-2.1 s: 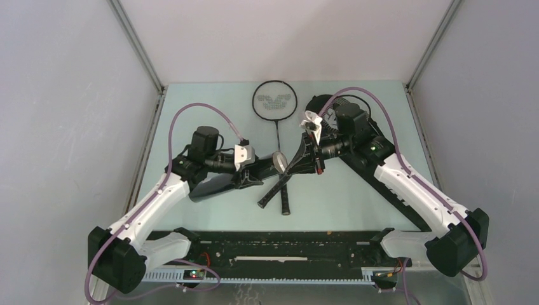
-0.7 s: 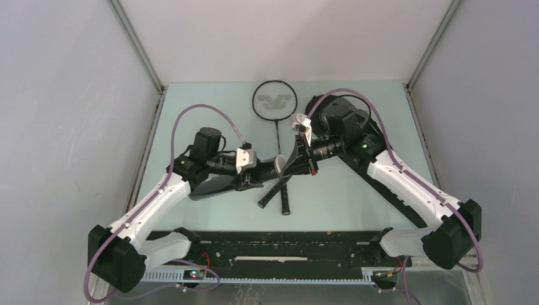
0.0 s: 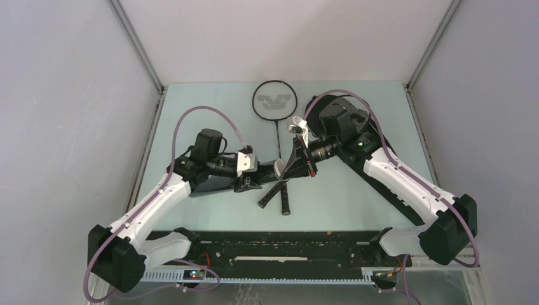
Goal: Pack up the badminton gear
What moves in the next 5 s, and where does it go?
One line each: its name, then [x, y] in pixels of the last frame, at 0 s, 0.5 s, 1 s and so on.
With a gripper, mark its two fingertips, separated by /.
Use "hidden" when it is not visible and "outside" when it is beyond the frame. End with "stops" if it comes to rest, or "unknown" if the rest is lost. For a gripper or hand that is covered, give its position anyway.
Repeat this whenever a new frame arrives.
robot's left gripper: [263, 168]/[262, 187] [263, 168]/[262, 187] [262, 170]/[261, 188] [263, 169]/[263, 187] [263, 170]/[263, 188] [264, 168]/[266, 184] [267, 164]/[269, 180] [267, 162]/[270, 177] [268, 161]/[271, 175] [267, 158]/[271, 171] [266, 158]/[270, 170]
robot's right gripper: [280, 177]/[280, 177] [279, 178]/[279, 178] [278, 180]/[278, 180] [278, 177]/[278, 177] [279, 179]/[278, 177] [278, 172]/[278, 168] [281, 170]/[281, 161] [284, 165]/[285, 158] [282, 161]/[283, 155] [280, 159]/[281, 151] [278, 159]/[280, 151]

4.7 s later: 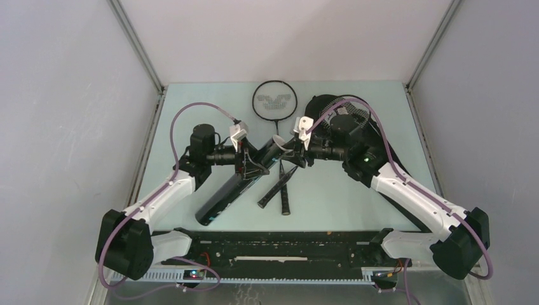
robot's left gripper: [267, 158]/[270, 170] [265, 156]/[269, 167] [264, 157]/[267, 169] [259, 153]/[262, 170] [259, 158]/[261, 175] [261, 163]/[262, 180] [262, 159]/[264, 175] [265, 155]/[268, 168] [263, 149]/[268, 161] [262, 148]/[267, 158] [262, 145]/[267, 154]
robot's right gripper: [278, 159]/[280, 151] [276, 159]/[278, 150] [277, 167]/[279, 150] [292, 185]/[291, 163] [290, 188]/[289, 168] [284, 186]/[285, 166] [281, 179]/[281, 163] [278, 166]/[280, 150] [275, 158]/[278, 142] [272, 154]/[275, 139] [270, 146]/[274, 134]

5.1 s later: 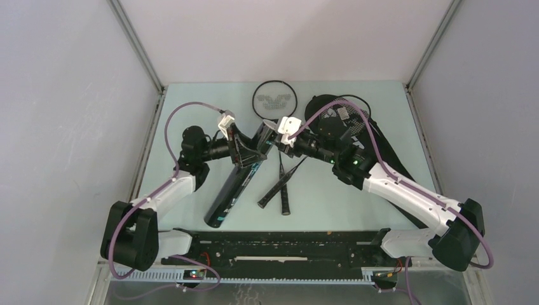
black shuttlecock tube: [241, 174] [241, 172] [233, 162] [214, 160] [205, 150] [200, 151] stops
robot's left gripper: [263, 145]/[266, 154] [262, 143]/[265, 153] [256, 139]/[261, 154] [237, 136]/[246, 149] [221, 124]/[233, 133] [212, 128]/[224, 135] [205, 123]/[224, 131] [256, 126]/[270, 142] [297, 154]/[307, 171] [299, 157]/[306, 167] [311, 153]/[314, 156]
robot's right gripper: [269, 145]/[273, 134] [268, 144]/[272, 133] [286, 170]/[291, 146] [306, 158]/[315, 137] [307, 157]/[317, 139] [312, 152]/[325, 137] [340, 147]/[358, 137] [366, 144]/[385, 140] [381, 150]/[398, 147] stops

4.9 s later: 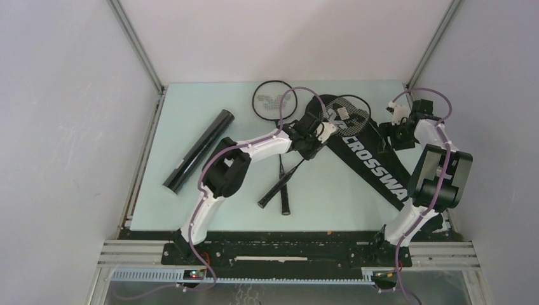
black badminton racket: [317, 147] [310, 140] [269, 120] [255, 132] [256, 142] stops
black Crossway racket bag: [366, 156] [366, 156] [366, 156] [367, 156] [368, 155] [364, 151] [351, 151] [344, 153] [337, 155] [333, 157] [332, 157]
robot's left gripper: [310, 153]/[314, 157] [304, 144]/[304, 144] [265, 129]/[265, 129] [254, 137]/[254, 137] [251, 140]/[261, 143] [256, 128]/[271, 134] [282, 117]/[293, 118] [299, 135]/[309, 134] stops
robot's right gripper: [379, 151]/[395, 149] [380, 150]/[395, 148] [381, 147]/[397, 145] [386, 149]/[401, 146] [391, 155]/[394, 154] [391, 142]/[391, 142] [353, 154]/[353, 154] [335, 164]/[335, 164] [328, 162]/[328, 162] stops

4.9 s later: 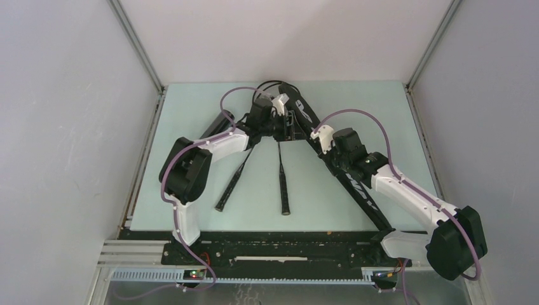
black Crossway racket bag: [333, 157] [332, 157] [329, 157] [327, 157] [325, 157] [325, 158] [326, 158] [327, 158] [331, 158] [342, 148] [341, 147]
robot's left gripper: [298, 138]/[307, 137] [298, 137]/[307, 135] [297, 135]/[306, 133] [299, 135]/[305, 133] [305, 131]/[305, 131] [304, 131]/[304, 131] [304, 132]/[304, 132] [303, 134]/[303, 134] [306, 128]/[306, 128] [311, 127]/[311, 127] [311, 126]/[316, 126]
robot's right gripper: [326, 164]/[326, 164] [326, 164]/[326, 164] [324, 165]/[324, 165] [321, 166]/[321, 166] [313, 155]/[324, 144] [309, 152]/[319, 142] [312, 150]/[322, 142] [316, 144]/[324, 138] [327, 153]/[329, 152] [357, 134]/[357, 134] [356, 141]/[356, 141]

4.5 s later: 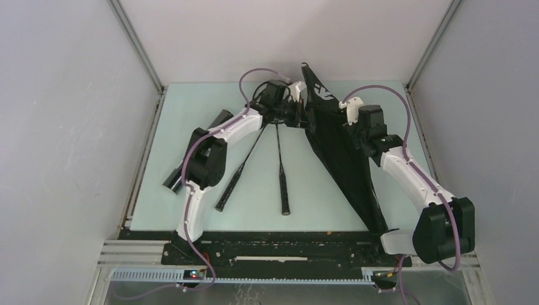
black badminton racket: [256, 142] [256, 142] [256, 142] [256, 142] [256, 142] [256, 142] [256, 142] [254, 142] [248, 143] [249, 148] [249, 153]
black Crossway racket bag: [344, 147] [341, 147] [338, 147] [336, 147] [336, 148] [337, 148] [336, 148] [332, 145] [323, 142] [319, 140] [319, 141]
robot's left gripper: [311, 127]/[311, 127] [311, 127]/[316, 126] [286, 129]/[300, 128] [257, 143]/[274, 149] [254, 128]/[267, 136] [257, 129]/[267, 134] [261, 135]/[265, 137] [259, 137]/[259, 137] [254, 135]/[254, 135] [252, 143]/[252, 143] [253, 151]/[253, 151]
robot's right gripper: [358, 134]/[358, 134] [356, 141]/[356, 141] [344, 138]/[344, 138] [340, 133]/[340, 133] [340, 135]/[340, 135] [339, 136]/[339, 136] [338, 137]/[338, 137] [338, 134]/[338, 134] [332, 125]/[332, 125] [338, 123]/[338, 123] [338, 124]/[338, 124]

